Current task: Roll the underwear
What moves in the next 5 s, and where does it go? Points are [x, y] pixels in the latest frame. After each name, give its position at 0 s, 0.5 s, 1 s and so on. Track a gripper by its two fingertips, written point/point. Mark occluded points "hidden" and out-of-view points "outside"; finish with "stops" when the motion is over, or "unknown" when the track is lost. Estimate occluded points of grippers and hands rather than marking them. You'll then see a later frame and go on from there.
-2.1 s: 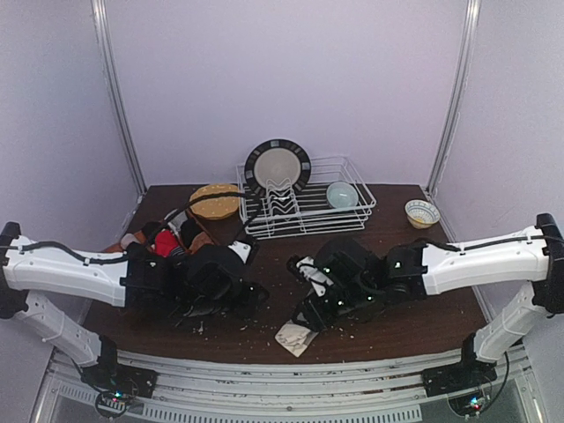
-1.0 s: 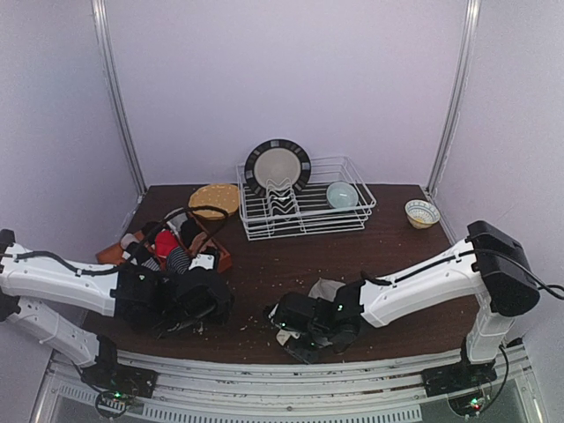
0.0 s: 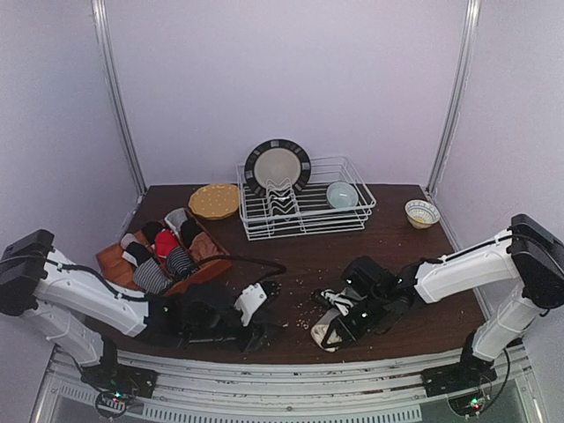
grey underwear with cream waistband: [336, 320] [341, 327] [341, 329] [341, 330] [341, 330] [346, 327] [350, 322] [354, 317] [350, 307] [344, 299] [336, 297]
left gripper: [267, 342]/[280, 328] [307, 340]/[312, 334] [315, 351]/[317, 336] [318, 356]/[319, 335] [324, 350]/[325, 338] [329, 344]/[332, 337] [336, 338]/[340, 333] [344, 333]/[348, 328] [343, 323]/[347, 318] [337, 314]/[342, 309] [330, 311]/[334, 305]
right gripper: [323, 345]/[333, 347] [326, 353]/[335, 355] [326, 353]/[334, 355] [326, 353]/[334, 355] [328, 353]/[336, 355] [335, 340]/[343, 344] [346, 331]/[355, 338] [357, 323]/[368, 333] [356, 329]/[372, 344] [342, 327]/[361, 345] [333, 320]/[351, 337]

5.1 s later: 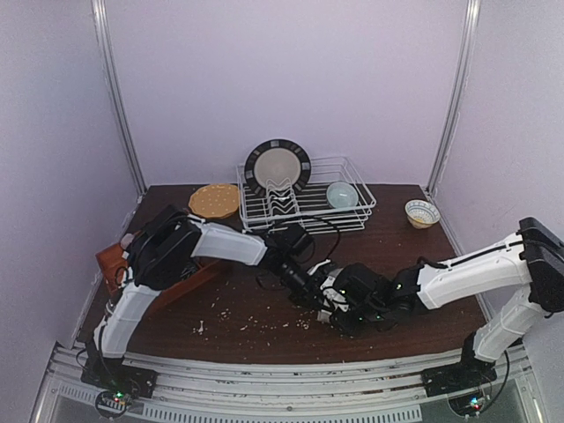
grey underwear with cream waistband: [335, 297] [326, 295] [317, 294] [307, 293] [303, 292] [302, 292] stops
left gripper: [329, 310]/[333, 305] [320, 310]/[325, 305] [312, 312]/[319, 307] [305, 312]/[312, 308] [303, 305]/[309, 300] [285, 317]/[293, 313] [289, 324]/[298, 318] [300, 314]/[307, 308] [301, 306]/[307, 302] stops
right gripper: [331, 319]/[349, 335] [324, 318]/[341, 331] [318, 319]/[335, 331] [315, 322]/[333, 334] [311, 322]/[328, 331] [317, 306]/[331, 315] [327, 296]/[343, 307] [330, 296]/[346, 307] [320, 284]/[333, 294] [304, 266]/[314, 275] [302, 271]/[311, 279]

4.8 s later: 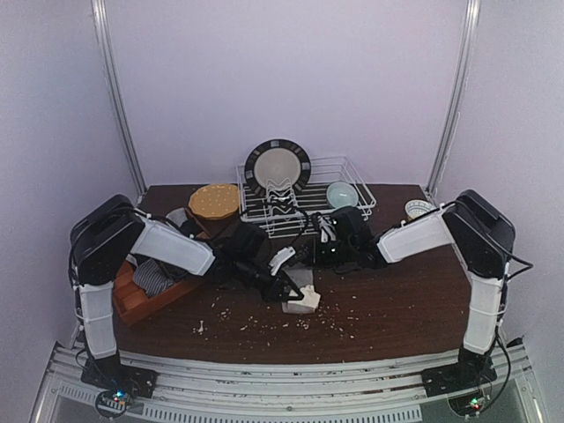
grey underwear with cream waistband: [300, 292] [302, 301] [314, 310] [316, 307] [313, 305] [309, 302] [308, 298] [308, 312] [314, 318] [317, 323] [317, 325]
left gripper: [299, 300]/[304, 296] [298, 311]/[303, 307] [311, 316]/[315, 312] [311, 314]/[316, 310] [304, 309]/[310, 305] [296, 308]/[301, 302] [290, 302]/[296, 296] [293, 305]/[305, 295] [272, 294]/[285, 289] [267, 339]/[284, 331] [296, 347]/[301, 336]
right gripper: [295, 256]/[303, 263] [312, 291]/[321, 299] [326, 303]/[335, 315] [334, 291]/[349, 303] [311, 329]/[337, 345] [304, 335]/[331, 347] [299, 328]/[320, 340] [309, 333]/[333, 349] [315, 336]/[328, 339] [315, 340]/[321, 342] [315, 341]/[321, 343]

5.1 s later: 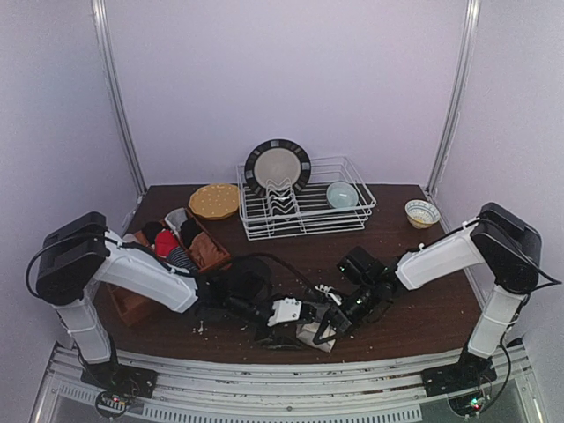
left gripper: [301, 348]/[304, 336] [305, 348]/[310, 337] [307, 345]/[312, 338] [304, 345]/[309, 340] [301, 339]/[306, 334] [298, 332]/[303, 327] [298, 331]/[304, 325] [291, 324]/[300, 320] [272, 332]/[293, 317] [283, 352]/[310, 331] [298, 362]/[324, 343]
right gripper: [315, 341]/[321, 343] [320, 340]/[329, 343] [328, 339]/[342, 344] [343, 333]/[360, 349] [332, 340]/[353, 355] [319, 349]/[343, 361] [314, 349]/[341, 366] [312, 350]/[339, 361] [313, 348]/[325, 352] [315, 345]/[323, 348] [317, 343]/[325, 347]

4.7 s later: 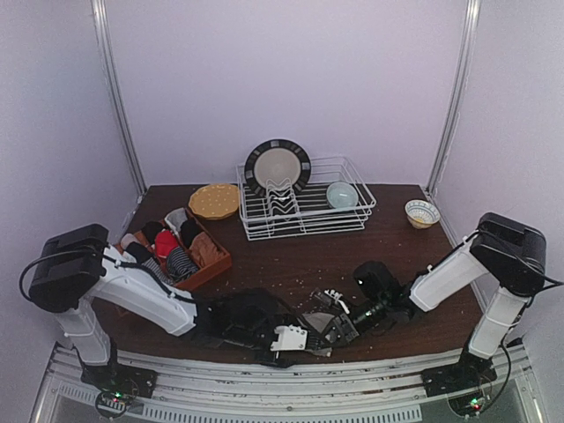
grey underwear with cream waistband: [317, 334] [319, 334] [320, 334] [320, 334] [323, 333] [325, 336] [327, 341] stops
left gripper: [294, 365]/[323, 342] [302, 359]/[325, 343] [303, 357]/[325, 343] [302, 355]/[324, 342] [307, 347]/[318, 339] [310, 345]/[316, 340] stops
right gripper: [316, 344]/[324, 347] [319, 343]/[326, 346] [319, 343]/[326, 346] [319, 343]/[326, 346] [327, 335]/[335, 340] [334, 331]/[347, 340] [340, 330]/[359, 344] [344, 334]/[367, 351] [339, 349]/[364, 365] [330, 361]/[357, 378] [328, 354]/[349, 374]

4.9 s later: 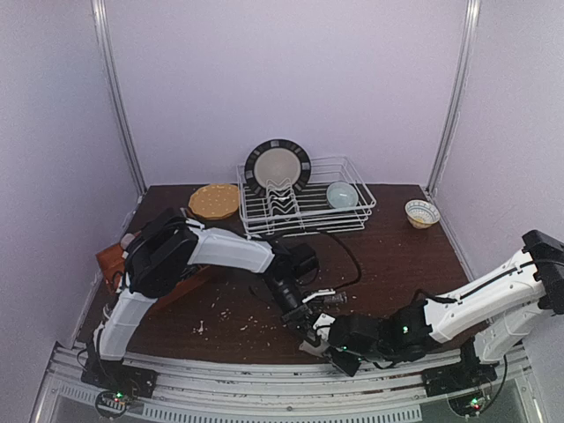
grey underwear with cream waistband: [325, 345] [324, 342] [319, 340] [321, 340] [321, 336] [321, 332] [322, 330] [310, 326] [261, 291] [199, 285] [144, 293]
left gripper: [314, 346]/[319, 343] [295, 339]/[307, 340] [272, 310]/[284, 301] [292, 333]/[307, 315] [301, 334]/[310, 321] [307, 335]/[318, 323] [311, 329]/[323, 318] [298, 325]/[310, 315] [253, 289]/[262, 280] [192, 279]/[201, 272] [136, 284]/[144, 278]
right gripper: [329, 355]/[350, 375] [322, 348]/[345, 368] [318, 344]/[336, 353] [319, 340]/[335, 348] [316, 335]/[331, 342] [316, 330]/[330, 338] [317, 328]/[331, 336] [312, 324]/[326, 333] [315, 309]/[333, 320] [314, 310]/[335, 320] [309, 316]/[332, 327]

